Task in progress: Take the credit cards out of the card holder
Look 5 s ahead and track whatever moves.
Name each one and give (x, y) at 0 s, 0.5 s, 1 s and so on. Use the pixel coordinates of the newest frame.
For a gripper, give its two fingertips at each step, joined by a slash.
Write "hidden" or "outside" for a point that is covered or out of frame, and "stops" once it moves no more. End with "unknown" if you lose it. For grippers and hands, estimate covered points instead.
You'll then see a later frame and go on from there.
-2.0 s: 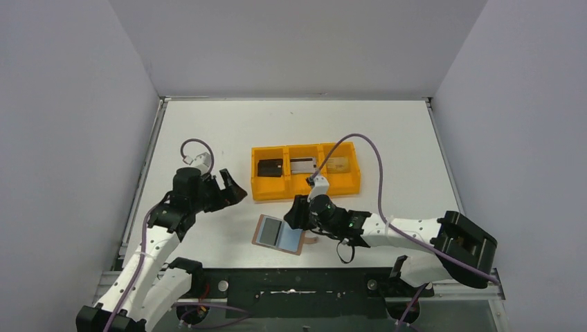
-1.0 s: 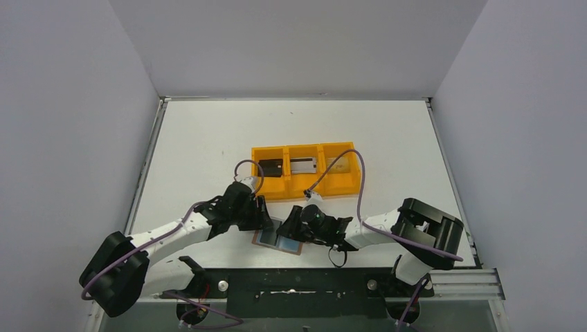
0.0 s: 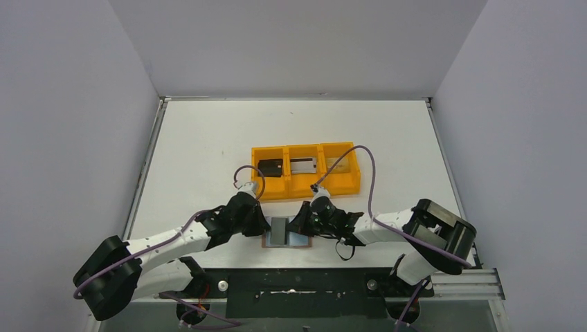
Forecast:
black credit card: (279, 231) (281, 232) (281, 231) (282, 230) (282, 230) (283, 229) (284, 229) (286, 229) (287, 229) stops
robot's left gripper: (270, 228)/(270, 228) (267, 227)/(273, 226) (276, 226)/(279, 226) (277, 230)/(279, 230) (278, 230)/(279, 230) (277, 230)/(278, 230) (277, 231)/(278, 231) (279, 231)/(279, 231) (276, 231)/(277, 231) (280, 224)/(287, 225) (284, 230)/(285, 230)

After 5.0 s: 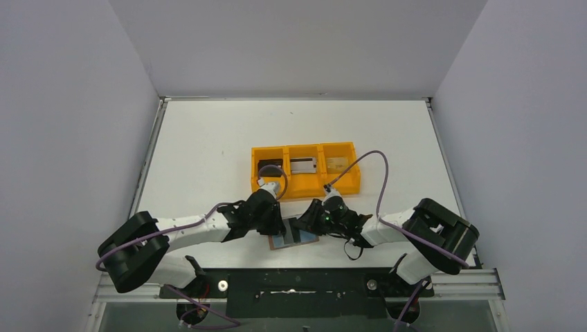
black credit card: (291, 230) (291, 232) (291, 234) (292, 234) (293, 235) (293, 235) (301, 231) (317, 219) (326, 212) (320, 208) hidden
robot's left gripper: (284, 231)/(285, 231) (285, 231)/(285, 231) (285, 232)/(285, 232) (285, 232)/(285, 232) (285, 233)/(285, 233) (285, 233)/(285, 233) (284, 233)/(284, 233) (278, 230)/(281, 230) (250, 197)/(267, 194) (214, 187)/(238, 179) (201, 190)/(227, 183)
robot's right gripper: (294, 225)/(297, 226) (295, 230)/(295, 230) (296, 231)/(298, 232) (296, 233)/(296, 233) (298, 233)/(299, 233) (298, 234)/(299, 234) (305, 230)/(305, 230) (324, 214)/(324, 214) (330, 211)/(330, 211) (320, 207)/(320, 207) (293, 184)/(293, 184)

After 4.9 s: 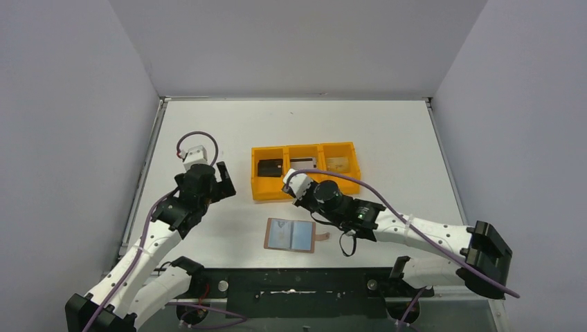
robot's left gripper: (204, 190)/(229, 183) (189, 192)/(215, 182) (183, 193)/(209, 182) (179, 193)/(204, 181) (173, 195)/(198, 180) (173, 195)/(198, 180) (173, 195)/(198, 180) (173, 195)/(198, 180) (175, 194)/(200, 180) (180, 195)/(206, 182) (184, 193)/(210, 181)
robot's right gripper: (298, 188)/(298, 188) (269, 168)/(269, 168) (266, 167)/(266, 167) (267, 164)/(267, 164) (268, 160)/(269, 159) (268, 165)/(268, 164) (269, 168)/(269, 165) (268, 172)/(269, 164) (278, 161)/(287, 150) (304, 184)/(317, 182) (291, 217)/(302, 217)

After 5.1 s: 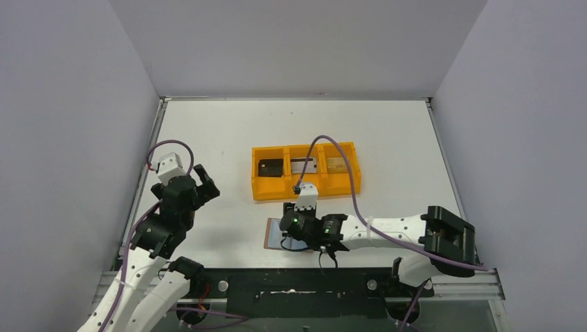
brown card holder with clear sleeves: (290, 236) hidden hidden hidden (288, 238) hidden (304, 239) stops
robot's left gripper: (186, 191)/(211, 180) (189, 191)/(215, 181) (193, 191)/(218, 182) (192, 191)/(218, 182) (192, 190)/(218, 181) (193, 190)/(219, 181) (193, 190)/(219, 181) (193, 190)/(219, 181) (193, 189)/(218, 180) (193, 189)/(218, 180) (217, 190)/(239, 184)
robot's right gripper: (285, 222)/(295, 222) (272, 232)/(278, 231) (274, 232)/(274, 232) (270, 232)/(281, 230) (272, 231)/(275, 231) (279, 232)/(279, 232) (295, 244)/(295, 244) (300, 239)/(306, 237) (295, 240)/(299, 239) (294, 239)/(294, 239) (297, 233)/(298, 233)

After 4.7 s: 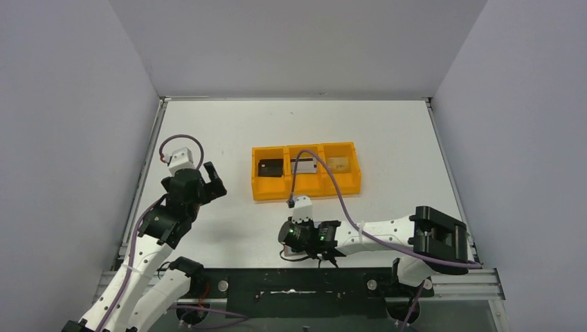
robot's left gripper: (194, 189)/(220, 181) (245, 200)/(263, 195) (284, 219)/(298, 215) (300, 217)/(310, 214) (302, 220)/(312, 218) (307, 225)/(309, 225) (317, 222)/(324, 221) (313, 215)/(322, 214) (300, 221)/(309, 220) (301, 223)/(311, 222) (296, 229)/(306, 228)
robot's right gripper: (294, 238)/(294, 238) (299, 231)/(299, 231) (301, 232)/(302, 232) (303, 232)/(303, 232) (304, 231)/(305, 231) (305, 231)/(313, 231) (334, 224)/(344, 227) (338, 222)/(345, 225) (328, 230)/(333, 230) (322, 229)/(323, 230) (319, 234)/(322, 235)

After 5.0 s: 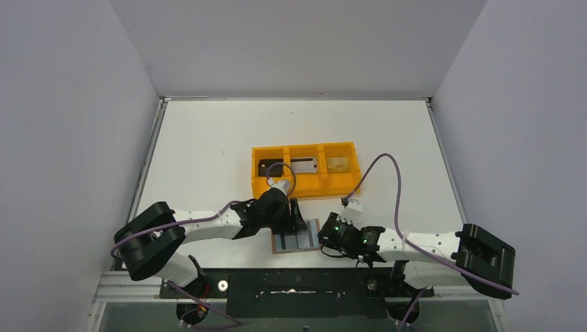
robot's left gripper: (295, 229)/(306, 228) (297, 231)/(307, 230) (298, 231)/(304, 230) (297, 233)/(303, 232) (297, 236)/(300, 236) stops
robot's right gripper: (319, 235)/(323, 236) (312, 228)/(316, 229) (311, 232)/(313, 233) (311, 232)/(313, 233) (311, 232)/(313, 233) (311, 232)/(313, 233) (313, 233)/(316, 234) (304, 225)/(309, 225) stops

